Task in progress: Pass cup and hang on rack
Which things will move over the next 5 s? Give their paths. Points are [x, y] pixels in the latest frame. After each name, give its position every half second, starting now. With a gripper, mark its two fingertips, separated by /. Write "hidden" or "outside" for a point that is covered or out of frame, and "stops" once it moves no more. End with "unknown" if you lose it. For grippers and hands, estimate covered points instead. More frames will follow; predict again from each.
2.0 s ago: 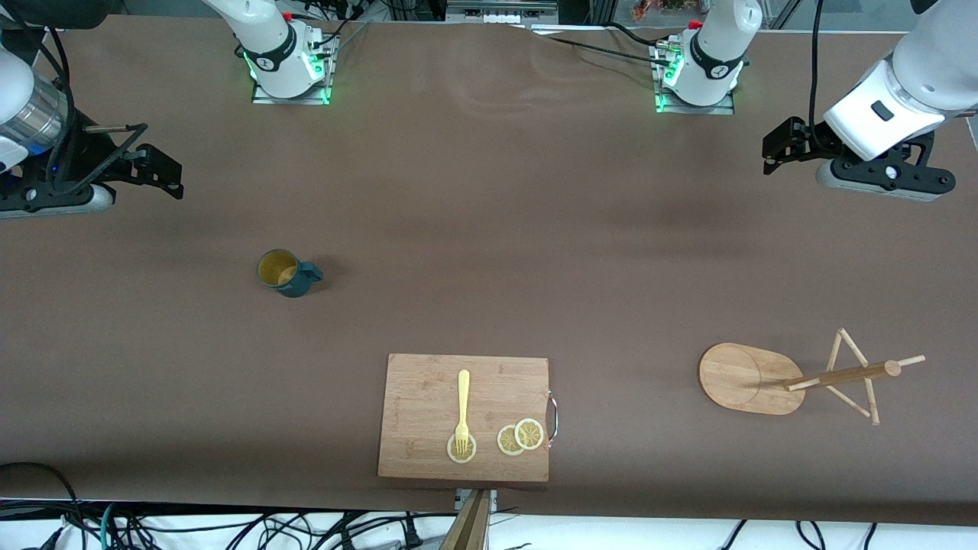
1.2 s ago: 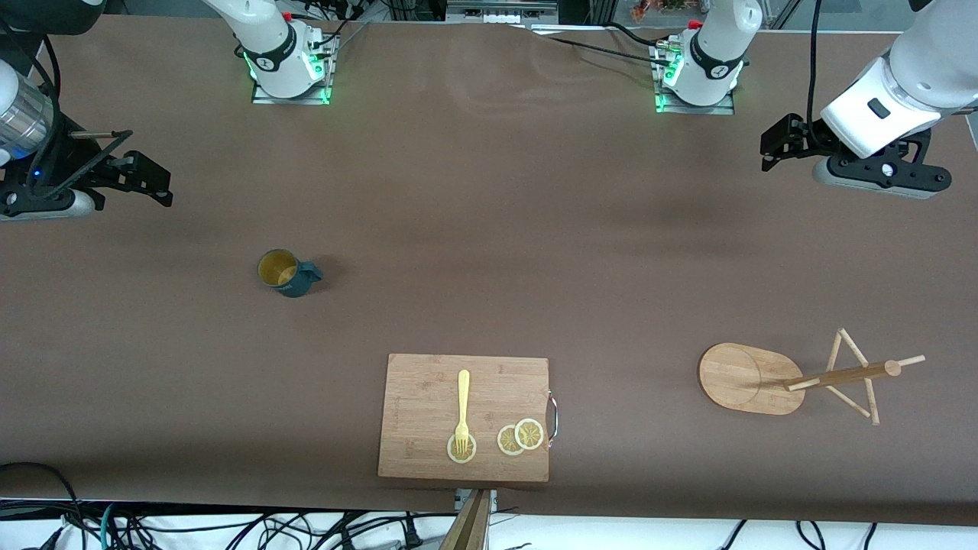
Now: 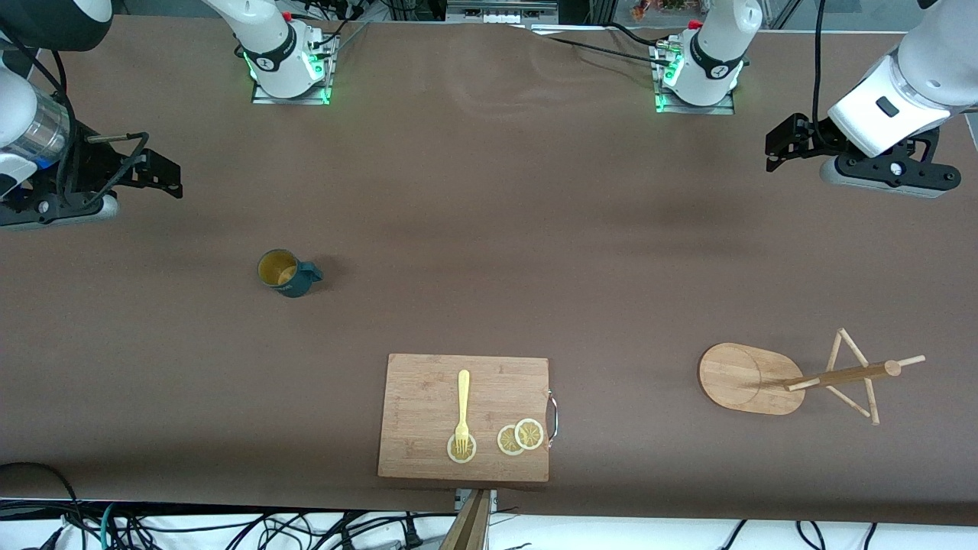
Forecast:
teal mug with yellow interior: [287, 273] [287, 273] [287, 273] [287, 273] [287, 273] [287, 273] [325, 273] [420, 251] [531, 237] [565, 223] [565, 228]
robot's right gripper: [117, 199]/[177, 193] [147, 212]/[201, 204] [204, 260]/[249, 253] [224, 276]/[267, 270] [240, 282]/[273, 277] [254, 281]/[269, 278] [294, 280]/[297, 279] [391, 261]/[393, 260] [507, 249]/[509, 248] [546, 226]/[548, 225] [544, 229]/[546, 229]

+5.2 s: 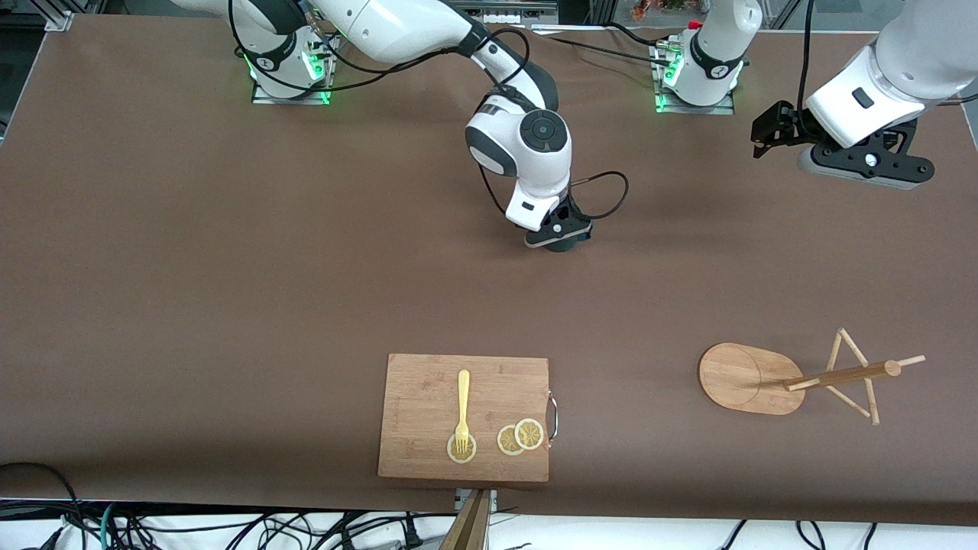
robot's left gripper: [759, 151]/[821, 163] [756, 150]/[818, 161] [753, 148]/[815, 160] [711, 144]/[764, 166] [680, 156]/[711, 196] [644, 186]/[655, 230] [610, 201]/[610, 243] [599, 216]/[597, 255] [594, 220]/[592, 256] [582, 225]/[579, 248] [579, 234]/[578, 243]
robot's right gripper: [542, 231]/[544, 230] [540, 233]/[545, 232] [528, 232]/[561, 224] [408, 248]/[461, 248] [248, 242]/[306, 242] [128, 197]/[189, 194] [97, 197]/[159, 195] [86, 195]/[148, 194] [69, 187]/[129, 188] stops

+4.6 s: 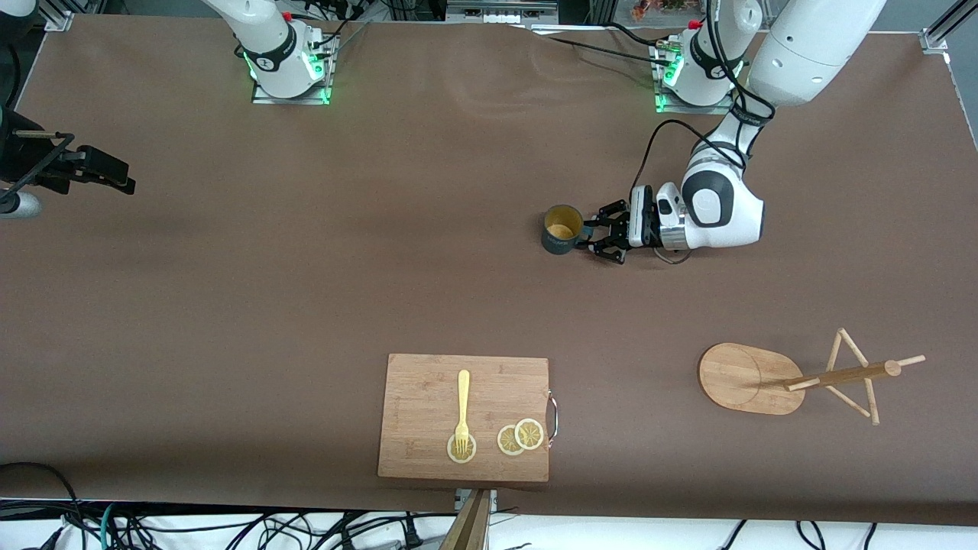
teal mug with yellow interior: [565, 231] [567, 235] [586, 260] [654, 264] [708, 268] [757, 272] [793, 288] [806, 310] [814, 316] [827, 327] [836, 335]
robot's left gripper: [581, 227]/[579, 247] [580, 236]/[580, 245] [599, 252]/[601, 261] [664, 252]/[668, 260] [738, 228]/[743, 233] [781, 234]/[784, 235] [803, 273]/[804, 270] [818, 290]/[818, 285] [832, 297]/[831, 293] [844, 312]/[843, 307] [852, 316]/[850, 311]

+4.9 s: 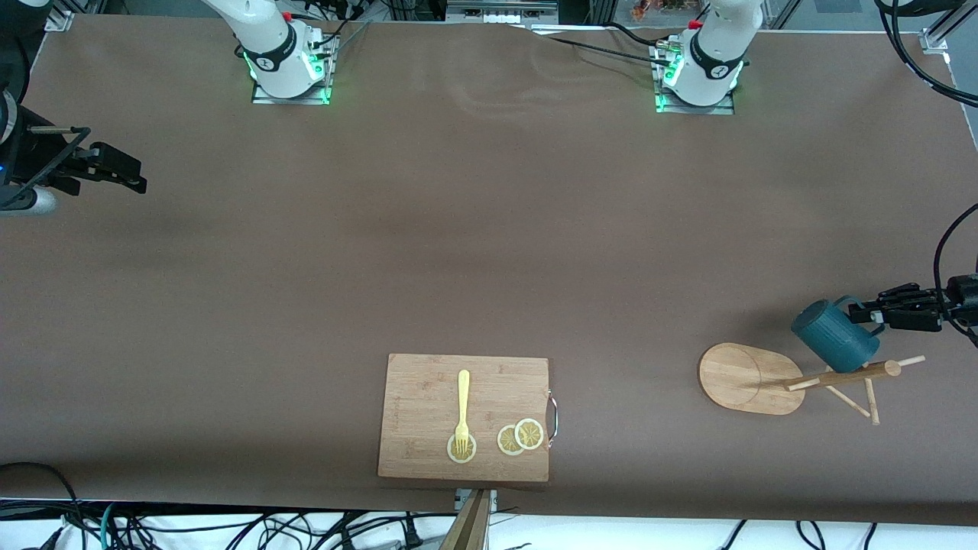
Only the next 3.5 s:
robot's left gripper: [852, 315]/[850, 311] [854, 317]/[851, 312] [865, 323]/[857, 306] [869, 308]/[874, 294] [853, 271]/[894, 273] [805, 241]/[864, 254] [803, 236]/[865, 246] [782, 228]/[846, 235]

